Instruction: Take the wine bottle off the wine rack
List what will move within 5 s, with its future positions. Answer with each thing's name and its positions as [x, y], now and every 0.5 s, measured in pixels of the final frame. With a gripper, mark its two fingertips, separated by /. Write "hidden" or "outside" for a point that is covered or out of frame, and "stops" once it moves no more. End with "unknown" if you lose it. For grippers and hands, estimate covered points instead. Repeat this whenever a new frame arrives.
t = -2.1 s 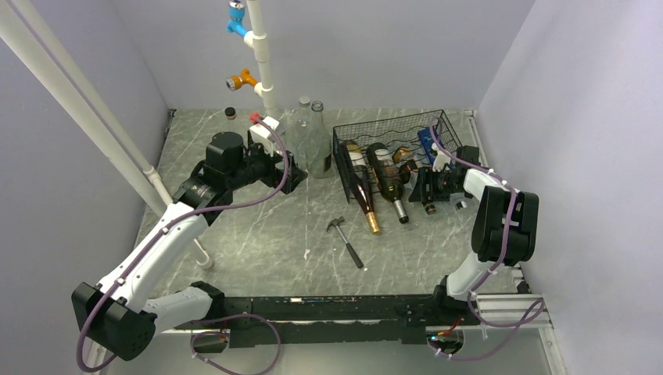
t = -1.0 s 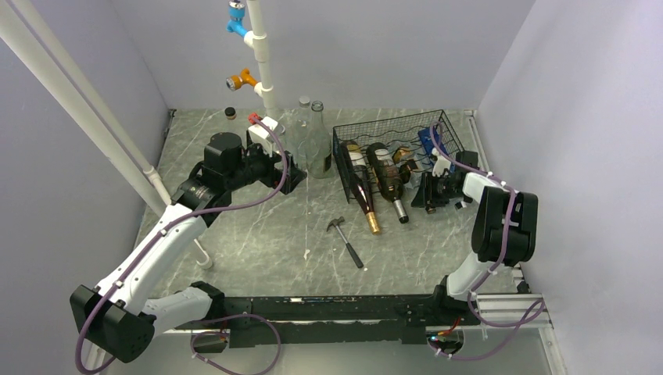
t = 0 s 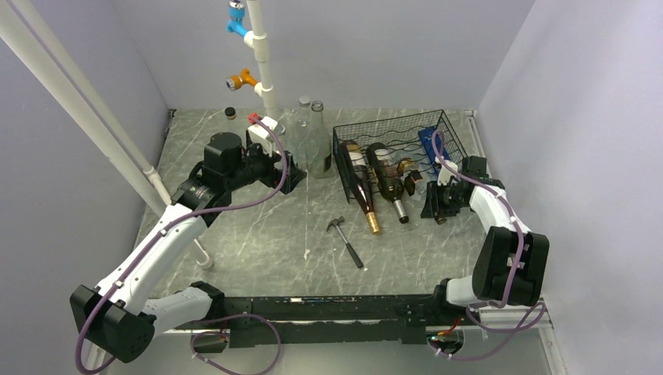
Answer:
clear glass bottle with black and gold label: [418, 183] [423, 191] [428, 197] [432, 201] [435, 204] [435, 205] [430, 200] [405, 206] [381, 223] [368, 232] [356, 235]
robot's left gripper: [282, 157]/[305, 173] [282, 157]/[305, 173] [282, 157]/[305, 173] [282, 157]/[305, 173] [282, 158]/[305, 173] [282, 158]/[305, 173] [283, 159]/[307, 175] [295, 165]/[313, 186] [309, 170]/[319, 197] [328, 194]/[328, 219] [338, 216]/[336, 249]
robot's right gripper: [422, 215]/[429, 215] [428, 222]/[436, 221] [436, 228]/[444, 227] [443, 231]/[451, 229] [448, 236]/[456, 233] [453, 236]/[461, 233] [454, 237]/[462, 232] [443, 236]/[449, 229] [422, 245]/[425, 236] [405, 242]/[403, 232] [395, 235]/[393, 227]

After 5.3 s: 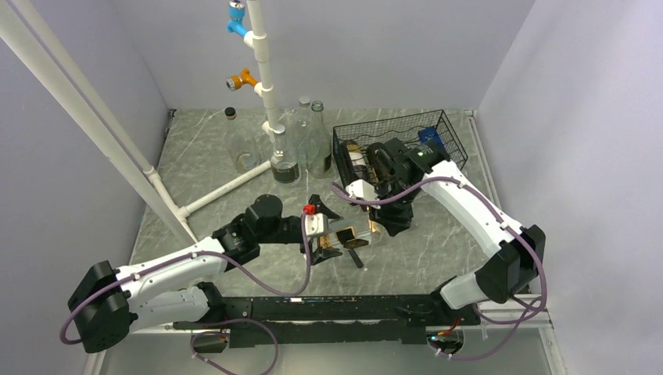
clear glass bottle with black and gold label: [350, 237] [346, 238] [342, 239] [338, 241] [336, 242] [329, 242] [322, 240] [320, 238] [320, 239] stops
robot's left gripper: [339, 218]/[342, 252] [342, 217]/[348, 250] [346, 219]/[352, 251] [347, 227]/[351, 248] [343, 229]/[348, 253] [333, 233]/[338, 257] [325, 227]/[335, 250] [326, 223]/[337, 244] [327, 224]/[337, 246] [327, 229]/[337, 248] [330, 219]/[341, 244]
robot's right gripper: [390, 235]/[389, 226] [384, 238]/[383, 230] [382, 238]/[382, 230] [380, 239]/[379, 231] [375, 241]/[375, 227] [365, 238]/[366, 212] [369, 219]/[369, 193] [355, 230]/[347, 205] [348, 219]/[346, 210] [334, 223]/[332, 214] [327, 229]/[324, 220]

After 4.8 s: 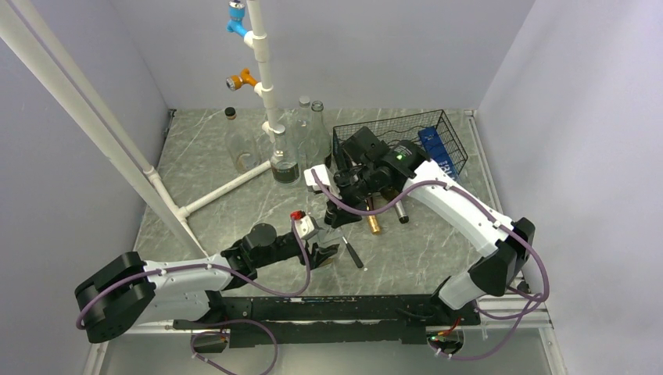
clear glass bottle with black and gold label: [321, 243] [321, 244] [320, 244] [318, 244] [316, 242] [312, 232] [304, 216] [284, 197] [269, 183] [258, 174] [254, 170]
robot's left gripper: [327, 229]/[337, 249] [331, 215]/[342, 242] [327, 219]/[337, 241] [322, 222]/[332, 243] [318, 219]/[329, 240] [311, 209]/[325, 228] [300, 192]/[317, 209] [275, 175]/[296, 186] [256, 162]/[279, 168] [242, 154]/[265, 156] [238, 153]/[261, 153]
robot's right gripper: [332, 227]/[329, 217] [326, 229]/[323, 220] [325, 229]/[322, 219] [337, 245]/[327, 216] [370, 225]/[366, 193] [387, 212]/[394, 185] [389, 206]/[398, 179] stops

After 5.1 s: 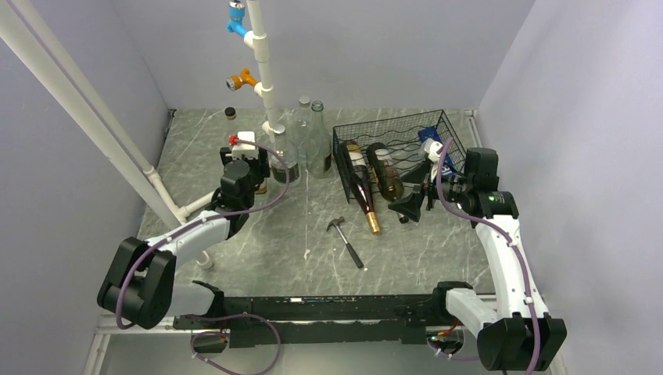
robot's left gripper: [239, 153]/[261, 152] [239, 151]/[262, 150] [233, 146]/[262, 144] [227, 143]/[258, 137] [242, 148]/[273, 149] [282, 157]/[304, 173] [289, 167]/[310, 190] stops
robot's right gripper: [389, 204]/[400, 179] [389, 205]/[400, 179] [389, 204]/[400, 179] [389, 204]/[401, 179] [388, 204]/[400, 182] [397, 202]/[411, 181] [413, 195]/[433, 179] [432, 191]/[457, 179] [439, 190]/[465, 179] [437, 190]/[461, 180] [437, 192]/[459, 182]

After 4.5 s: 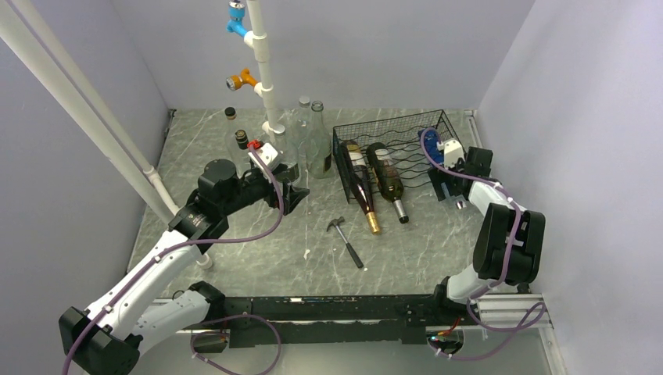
blue square glass bottle: [441, 163] [441, 163] [441, 163] [442, 164] [443, 171] [444, 180] [446, 191] [450, 203] [450, 215] [451, 222] [449, 228]
robot's left gripper: [287, 167]/[308, 190] [287, 167]/[308, 190] [287, 167]/[308, 190] [286, 166]/[308, 189] [286, 166]/[307, 189] [286, 166]/[307, 189] [285, 166]/[307, 189] [285, 166]/[307, 189] [288, 168]/[308, 193] [303, 180]/[317, 209] [323, 199]/[327, 232]
robot's right gripper: [437, 190]/[461, 180] [437, 192]/[459, 182] [437, 192]/[457, 183] [440, 191]/[457, 183] [441, 197]/[459, 190] [444, 207]/[462, 200] [450, 219]/[466, 211] [459, 230]/[476, 219] [465, 244]/[481, 231] [479, 247]/[491, 230] [492, 247]/[495, 225]

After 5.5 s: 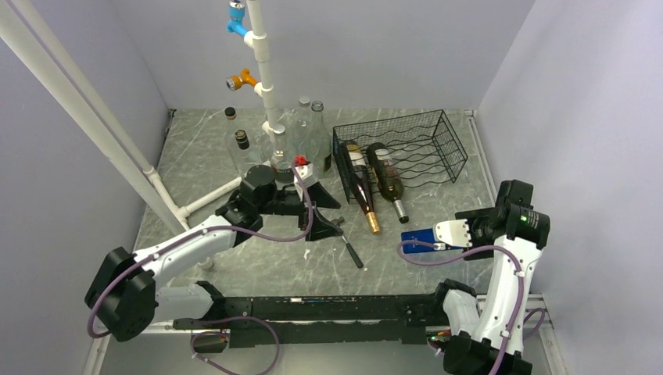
blue square glass bottle: [440, 238] [425, 238] [414, 242] [408, 244] [405, 245] [404, 246] [403, 246] [400, 244] [393, 238] [388, 234] [377, 224]
robot's left gripper: [340, 207]/[343, 232] [394, 202]/[396, 224] [416, 215]/[413, 234] [419, 233]/[416, 247] [415, 245]/[413, 253] [417, 249]/[414, 251] [416, 251]/[413, 252] [412, 250]/[409, 251] [401, 241]/[400, 243] [396, 234]/[396, 240] [377, 223]/[384, 233]
robot's right gripper: [488, 246]/[483, 223] [473, 241]/[467, 219] [460, 246]/[455, 224] [454, 247]/[449, 225] [450, 248]/[445, 226] [449, 249]/[445, 227] [447, 252]/[442, 225] [440, 252]/[434, 218] [417, 240]/[417, 204] [406, 204]/[421, 170] [410, 190]/[425, 168]

